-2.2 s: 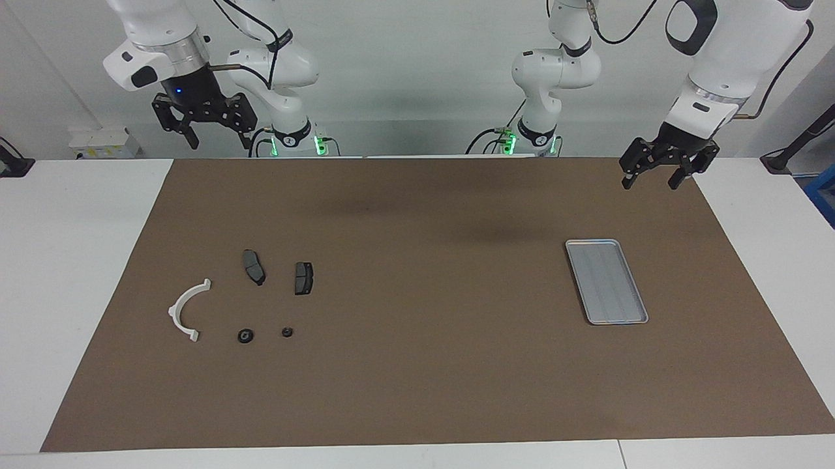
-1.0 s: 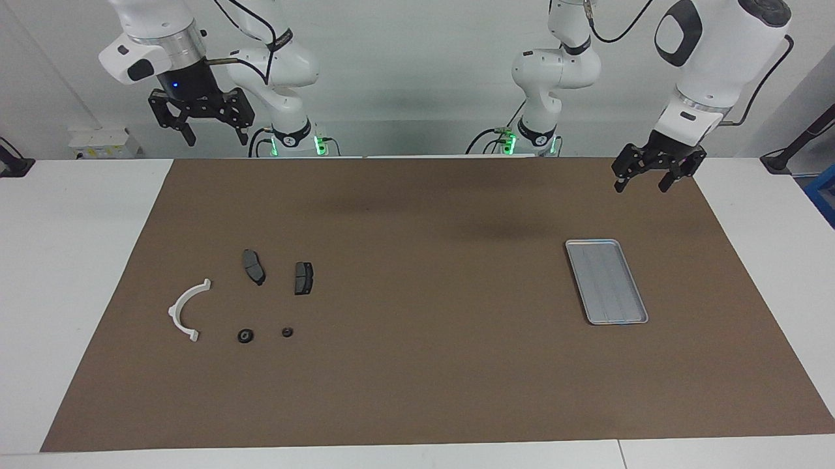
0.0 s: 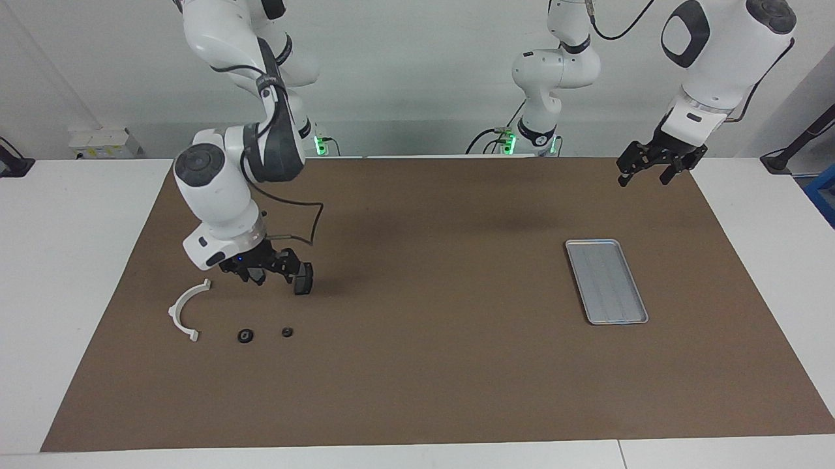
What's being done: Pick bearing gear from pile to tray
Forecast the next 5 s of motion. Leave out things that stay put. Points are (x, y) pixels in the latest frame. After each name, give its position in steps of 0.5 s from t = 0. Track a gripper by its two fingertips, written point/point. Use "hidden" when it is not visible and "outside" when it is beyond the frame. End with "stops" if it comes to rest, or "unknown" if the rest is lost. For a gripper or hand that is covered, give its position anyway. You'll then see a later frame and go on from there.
small black bearing gear: (287, 332) (287, 332) (287, 332) (287, 332) (287, 333) (287, 328) (332, 283) (417, 238) (453, 242) (453, 260) (453, 278)
robot's right gripper: (248, 278)/(288, 280) (257, 317)/(294, 322) (267, 324)/(302, 330) (268, 328)/(302, 334) (277, 332)/(296, 335) (281, 332)/(290, 334) (309, 274)/(319, 276) (422, 227)/(432, 231) (457, 251)/(465, 255) (453, 280)/(460, 284) (436, 273)/(454, 284)

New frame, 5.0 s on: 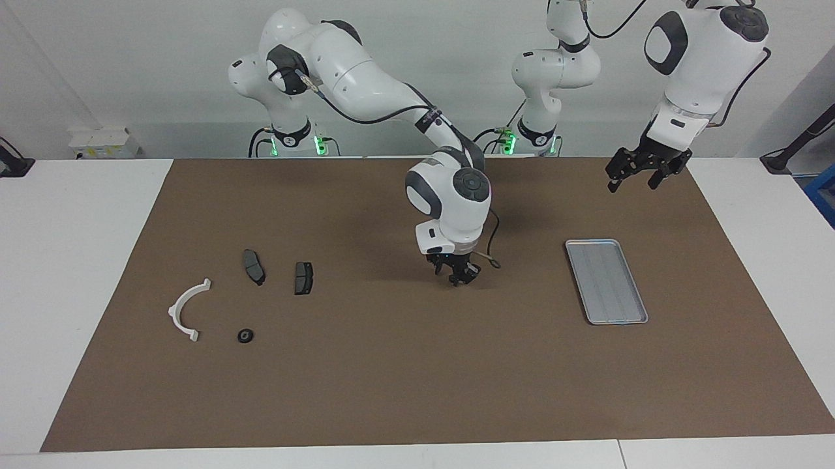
small black bearing gear: (453, 278) (453, 278) (453, 278) (453, 278) (453, 278) (453, 278) (453, 278) (453, 278) (453, 278) (455, 278) (518, 270)
robot's left gripper: (615, 189)/(652, 186) (588, 199)/(626, 194) (521, 252)/(557, 244) (463, 270)/(497, 260) (432, 272)/(465, 262) (440, 282)/(472, 270) (441, 282)/(472, 271) (435, 280)/(465, 270) (439, 281)/(464, 273) (450, 280)/(458, 277) (505, 280)/(514, 276)
robot's right gripper: (438, 274)/(454, 284) (357, 271)/(394, 287) (239, 300)/(281, 307) (221, 310)/(259, 317) (222, 321)/(258, 329) (225, 325)/(257, 331) (234, 328)/(251, 332) (237, 329)/(249, 332) (236, 331)/(248, 333) (227, 333)/(253, 338) (228, 339)/(248, 342)

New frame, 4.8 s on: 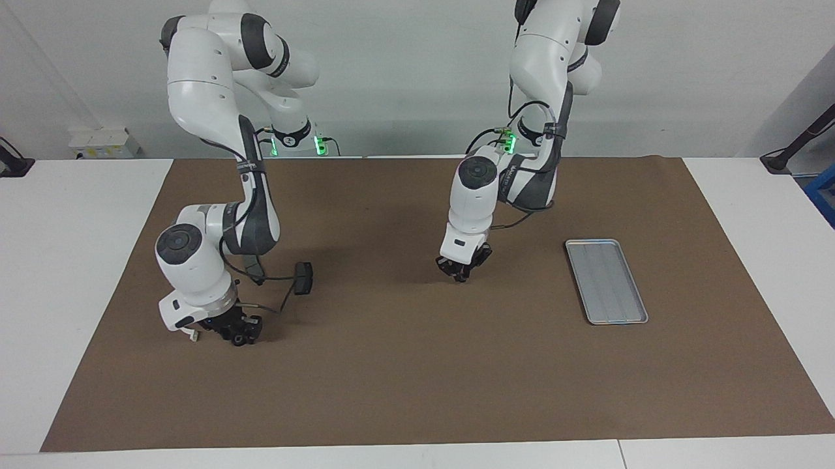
small black bearing gear: (459, 278) (589, 261) (658, 256) (639, 254) (617, 255) (604, 261) (598, 265) stops
large black bearing gear: (237, 340) (241, 337) (249, 320) (330, 290) (422, 279) (439, 283) stops
robot's left gripper: (461, 281)/(469, 278) (589, 263)/(600, 260) (676, 249)/(686, 248) (628, 252)/(637, 251) (615, 255)/(623, 254) (601, 263)/(609, 261) (594, 269)/(602, 267) (592, 269)/(601, 267) (590, 267)/(617, 261) (551, 258)/(587, 248) (483, 269)/(517, 258)
robot's right gripper: (226, 337)/(250, 341) (232, 340)/(245, 342) (234, 321)/(249, 323) (320, 283)/(333, 289) (416, 273)/(426, 281) (433, 280)/(442, 288) (432, 284)/(442, 292) (419, 275)/(441, 294) (358, 284)/(387, 307) (286, 295)/(319, 314) (265, 298)/(298, 316)

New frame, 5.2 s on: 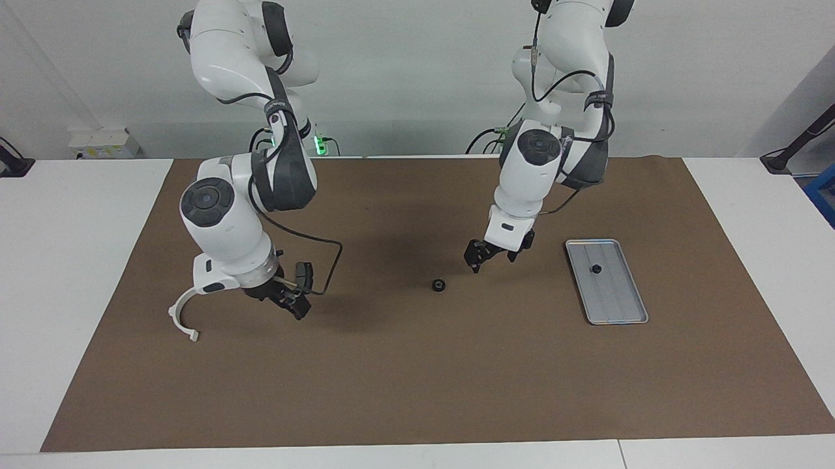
large black bearing gear: (438, 284) (438, 284) (438, 284) (438, 284) (438, 284) (438, 284) (438, 284) (436, 285) (438, 287) (535, 288) (653, 276)
robot's left gripper: (468, 275)/(500, 264) (443, 281)/(474, 270) (425, 279)/(456, 269) (431, 286)/(464, 276) (424, 295)/(456, 286) (425, 298)/(454, 289) (426, 297)/(456, 288) (431, 295)/(450, 289) (439, 295)/(453, 290) (534, 298)/(549, 291) (661, 280)/(678, 276)
robot's right gripper: (263, 298)/(298, 314) (238, 288)/(280, 292) (199, 229)/(246, 230) (187, 166)/(236, 165) (194, 150)/(242, 150) (195, 150)/(242, 150) (197, 153)/(244, 153) (202, 169)/(248, 169) stops

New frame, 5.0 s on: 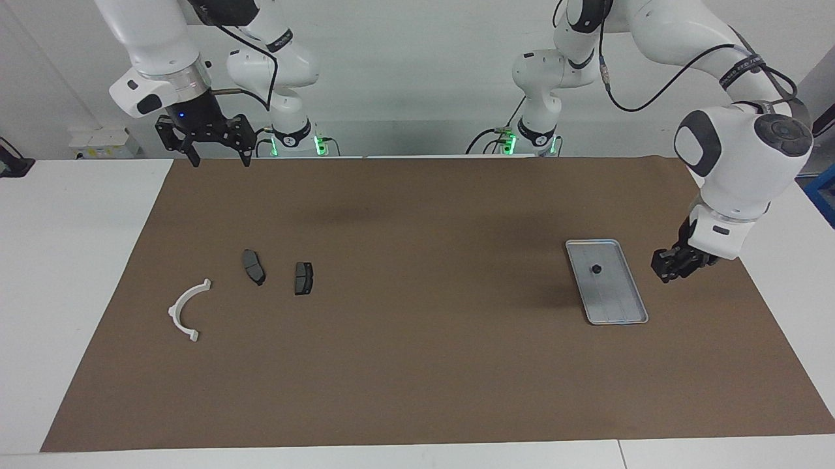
large black bearing gear: (664, 275) (646, 272) (621, 268) (608, 275) (606, 282) (603, 286) stops
robot's left gripper: (665, 279)/(682, 275) (649, 278)/(665, 276) (621, 274)/(635, 271) (611, 283)/(625, 280) (608, 290)/(621, 287) (604, 294)/(617, 291) (601, 298)/(614, 295) (598, 298)/(619, 293) (613, 291)/(640, 285) (670, 253)/(709, 244) (651, 175)/(691, 167)

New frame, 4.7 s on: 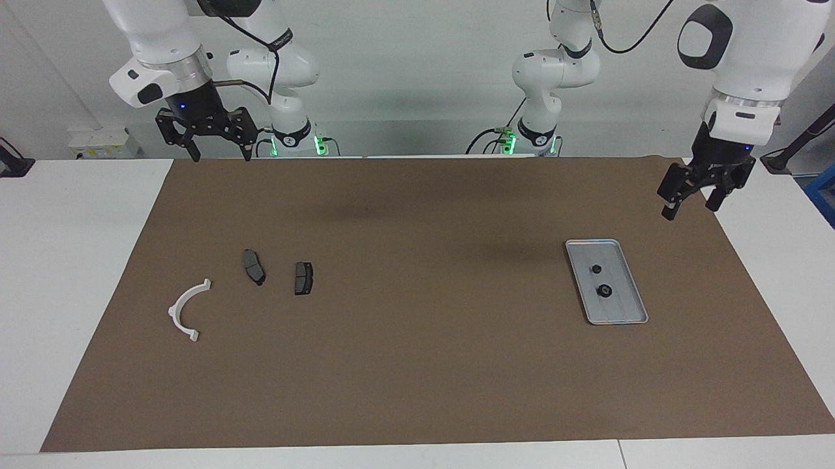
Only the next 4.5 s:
robot's left gripper: (672, 216)/(712, 207) (637, 171)/(676, 163) (637, 178)/(676, 172) (644, 181)/(683, 175) (641, 181)/(681, 176) (639, 179)/(679, 174) (638, 179)/(678, 174) (633, 178)/(672, 175) stops

